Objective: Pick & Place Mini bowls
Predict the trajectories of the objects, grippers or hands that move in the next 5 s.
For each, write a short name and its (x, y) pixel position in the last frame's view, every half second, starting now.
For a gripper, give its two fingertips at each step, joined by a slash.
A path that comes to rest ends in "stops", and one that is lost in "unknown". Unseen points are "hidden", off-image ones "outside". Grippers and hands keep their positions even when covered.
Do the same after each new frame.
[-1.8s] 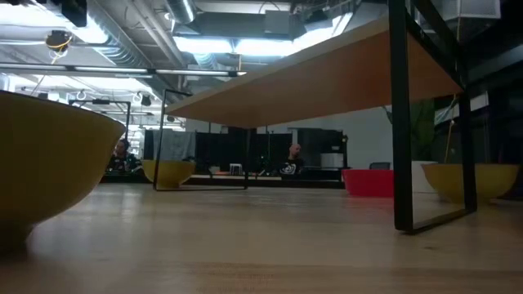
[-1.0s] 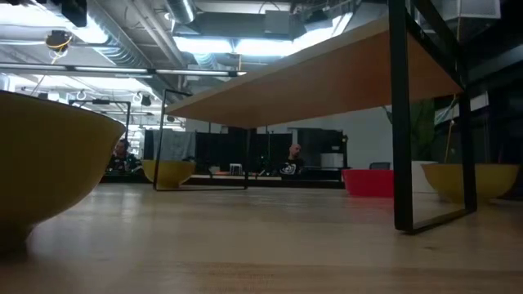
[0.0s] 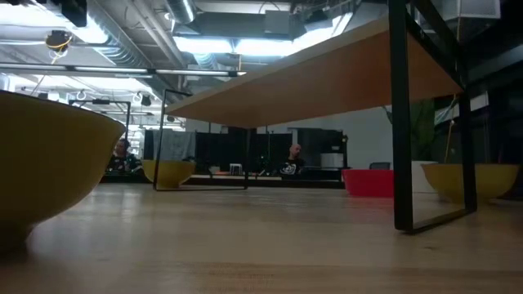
black robot gripper: outside outside (428, 59)/(448, 59) (452, 84)/(475, 81) (465, 107)/(489, 103) (469, 129)/(492, 125) (463, 148)/(484, 144) (449, 151)/(464, 148) (437, 154)/(449, 151) (432, 159)/(449, 158) (431, 160)/(449, 158)

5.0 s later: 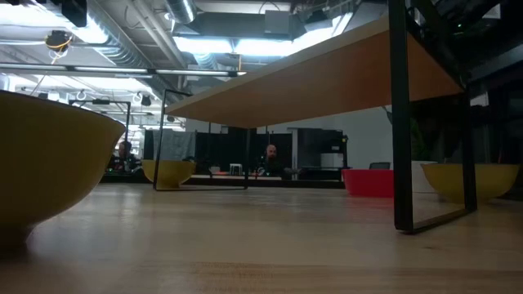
black robot gripper: (431, 160)/(449, 158) (418, 148)/(430, 147) (419, 151)/(437, 150) (424, 158)/(450, 157) (430, 164)/(460, 163) (433, 169)/(461, 167) (436, 174)/(461, 172) (439, 176)/(458, 174) (443, 176)/(453, 175) (446, 176)/(452, 176) (450, 169)/(455, 169)

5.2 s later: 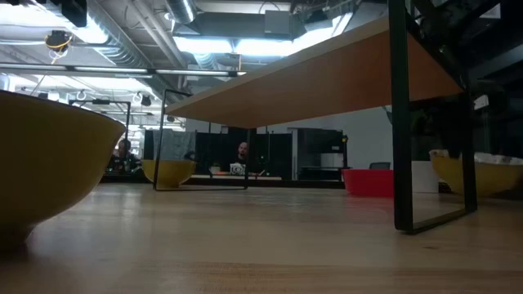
yellow bowl: (478, 175) (456, 145) (419, 98) (400, 70) (382, 42) (373, 20) (372, 19) (372, 21) (369, 23) (366, 25) (365, 25)
black robot gripper: (451, 167)/(457, 167) (436, 137)/(441, 137) (401, 91)/(407, 91) (384, 63)/(390, 63) (368, 35)/(373, 35) (358, 16)/(364, 16) (354, 16)/(360, 16) (351, 18)/(357, 18) (347, 22)/(353, 22) (344, 25)/(351, 25) (339, 27)/(357, 27)

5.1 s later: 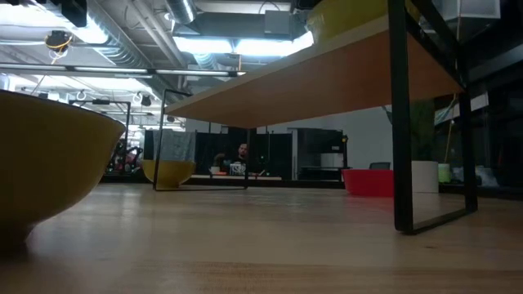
black robot gripper: (337, 27)/(359, 27) (335, 15)/(366, 15) (337, 3)/(369, 3) (343, 8)/(376, 8) (355, 33)/(387, 33) (374, 83)/(403, 83) (390, 128)/(415, 126) (392, 146)/(415, 146) (393, 163)/(416, 163) (392, 169)/(414, 169) (390, 170)/(412, 170)

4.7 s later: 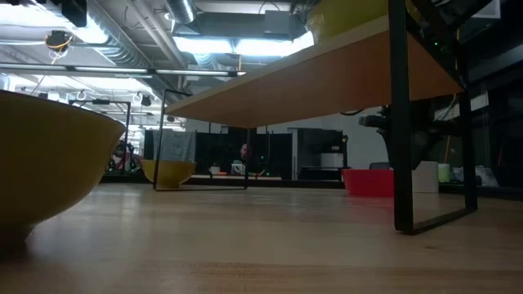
red bowl: (374, 183) (374, 183) (374, 183) (374, 183) (373, 182) (360, 167) (338, 127) hidden hidden hidden (258, 60)
black robot gripper: (391, 169)/(413, 169) (389, 170)/(412, 170) (390, 175)/(411, 175) (394, 176)/(405, 176) (396, 176)/(402, 176) (386, 163)/(391, 163) (359, 122)/(364, 123) (327, 79)/(332, 80) (314, 73)/(319, 74) (301, 68)/(307, 68) (288, 65)/(295, 65)

